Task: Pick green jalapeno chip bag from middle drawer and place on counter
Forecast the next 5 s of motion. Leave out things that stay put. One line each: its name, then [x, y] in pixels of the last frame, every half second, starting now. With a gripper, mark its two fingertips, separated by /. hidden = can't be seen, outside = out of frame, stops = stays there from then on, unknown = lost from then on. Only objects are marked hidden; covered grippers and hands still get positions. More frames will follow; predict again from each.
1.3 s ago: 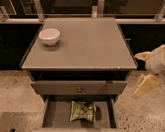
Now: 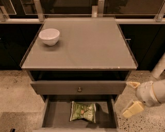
robot gripper: [126, 83]/[122, 115] [123, 94]/[115, 124] [121, 98]/[113, 126] [119, 101]/[109, 127] [113, 102]/[103, 128] [108, 103]/[98, 127] [102, 104]/[91, 126] [97, 102]/[86, 125] [92, 101]/[81, 123] [89, 100]/[79, 122] [92, 101]/[81, 121]

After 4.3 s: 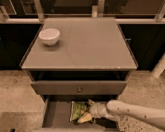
green jalapeno chip bag: [83, 112] [83, 111] [82, 111] [82, 110] [83, 110] [84, 109] [86, 108] [92, 106] [97, 103] [97, 103] [99, 100]
robot gripper: [89, 100]/[78, 122] [91, 101]/[80, 121] [89, 102]/[81, 119] [88, 104]/[82, 115] [89, 105]/[84, 114] [90, 104]/[85, 112] [92, 104]/[87, 111] [98, 102]/[93, 109] [105, 99]/[100, 107] [105, 99]/[99, 107] [108, 95]/[102, 105]

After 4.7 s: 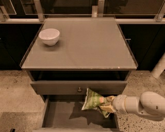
green jalapeno chip bag: [97, 103] [100, 99] [103, 95] [106, 92] [107, 81] [106, 68] [104, 62] [102, 57] [103, 52] [104, 49] [103, 49]
robot gripper: [105, 98]/[99, 106] [109, 94]/[104, 104] [112, 89]/[107, 101] [115, 86]/[110, 98] [117, 74]/[111, 87] [115, 61]/[110, 73] [113, 54]/[107, 67] [112, 50]/[106, 62] [113, 46]/[106, 56] [113, 43]/[106, 53] [112, 42]/[105, 54]

